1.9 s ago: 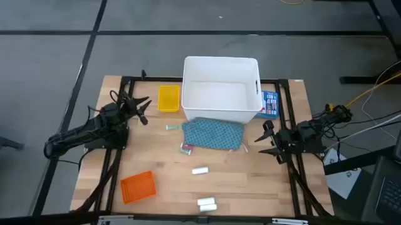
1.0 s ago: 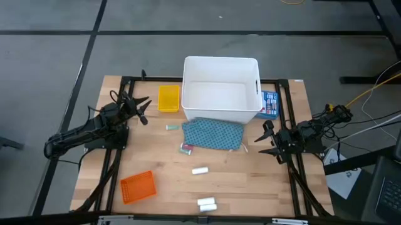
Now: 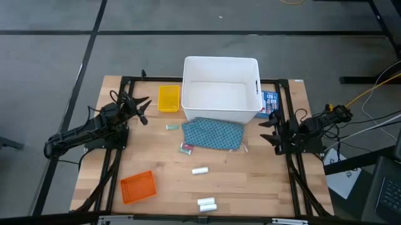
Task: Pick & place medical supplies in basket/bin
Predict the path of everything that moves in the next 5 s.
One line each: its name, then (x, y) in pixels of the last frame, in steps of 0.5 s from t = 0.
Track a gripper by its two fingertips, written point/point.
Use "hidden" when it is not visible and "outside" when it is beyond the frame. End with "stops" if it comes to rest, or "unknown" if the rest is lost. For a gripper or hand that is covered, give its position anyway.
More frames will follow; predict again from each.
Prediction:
left gripper: (152, 100)/(149, 97) (152, 100)/(150, 97) (149, 101)/(147, 97) (124, 92)/(120, 88) (129, 93)/(125, 88) (169, 106)/(169, 99) (185, 140)/(185, 130) (199, 168)/(200, 157) (202, 171)/(202, 161) (201, 173)/(200, 163) (200, 175)/(199, 165)
right gripper: (258, 124)/(259, 135) (259, 120)/(260, 129) (260, 119)/(261, 128) (260, 116)/(261, 126) (260, 116)/(261, 126) (260, 112)/(259, 121) (259, 113)/(258, 122) (258, 115)/(257, 123) (258, 116)/(256, 124) stops

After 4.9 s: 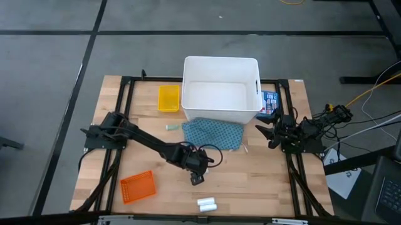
white gauze roll: (200, 171) hidden hidden (203, 173) hidden (142, 187) hidden hidden (137, 188) stops
left gripper: (200, 175)/(199, 164) (199, 174)/(198, 167) (199, 173)/(197, 166) (204, 176)/(201, 170) (162, 187)/(159, 181) (144, 190)/(140, 185) (142, 191)/(135, 184) (159, 188)/(153, 179) (189, 182)/(185, 171) (202, 190)/(200, 179) (207, 201)/(204, 191)

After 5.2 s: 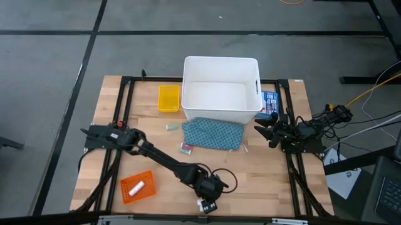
white gauze roll: (206, 201) (205, 201) (204, 200) (202, 199) (182, 199) hidden hidden hidden hidden hidden hidden
left gripper: (206, 204)/(204, 195) (206, 203)/(203, 196) (206, 203)/(203, 197) (203, 203)/(201, 196) (184, 202)/(181, 196) (163, 197)/(158, 192) (146, 191)/(141, 187) (147, 191)/(142, 186) (149, 191)/(143, 186) (149, 193)/(142, 186) (168, 187)/(162, 180)

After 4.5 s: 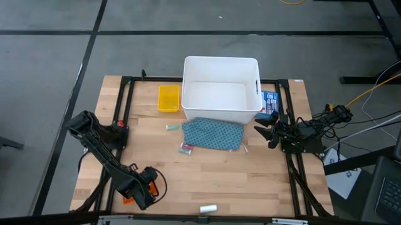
left gripper: (149, 193)/(142, 186) (168, 187)/(162, 180) (187, 181)/(182, 174) (206, 179)/(201, 172) (214, 196)/(210, 188) (212, 209)/(209, 201) (210, 212)/(207, 203) (209, 212)/(207, 204) (208, 210)/(206, 204) (211, 206)/(208, 200) (202, 190)/(199, 184)

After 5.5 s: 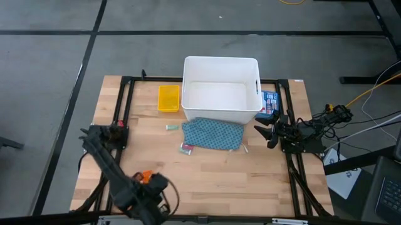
left gripper: (159, 193)/(154, 188) (147, 191)/(142, 187) (142, 183)/(138, 178) (141, 181)/(138, 176) (148, 181)/(142, 172) (169, 168)/(162, 162) (187, 157)/(183, 150) (196, 163)/(194, 153) (194, 154)/(192, 147) (186, 146)/(183, 140) (177, 146)/(176, 137)
right gripper: (254, 119)/(254, 126) (254, 119)/(254, 126) (254, 119)/(254, 126) (254, 119)/(254, 126) (255, 118)/(254, 125) (256, 116)/(256, 120) (254, 117)/(255, 120) (247, 119)/(248, 126) (227, 128)/(227, 138) (214, 130)/(213, 141) (211, 123)/(209, 134)

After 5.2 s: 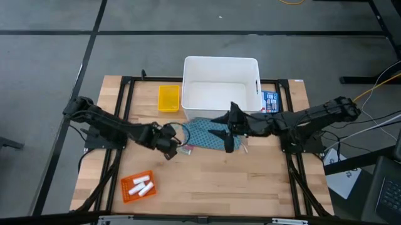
small mint green tube: (172, 127) hidden hidden hidden (172, 127) (172, 127) (172, 127) hidden hidden hidden (157, 130)
left gripper: (174, 146)/(174, 136) (176, 138)/(175, 128) (174, 133)/(173, 123) (173, 130)/(172, 120) (171, 130)/(172, 121) (170, 129)/(172, 121) (170, 127)/(171, 119) (171, 128)/(172, 120) (173, 129)/(173, 123) (170, 130)/(170, 125) (161, 132)/(160, 127)
right gripper: (210, 121)/(207, 131) (210, 102)/(208, 111) (212, 83)/(209, 92) (211, 70)/(208, 78) (200, 75)/(196, 82) (195, 83)/(191, 91) (193, 88)/(190, 98) stops

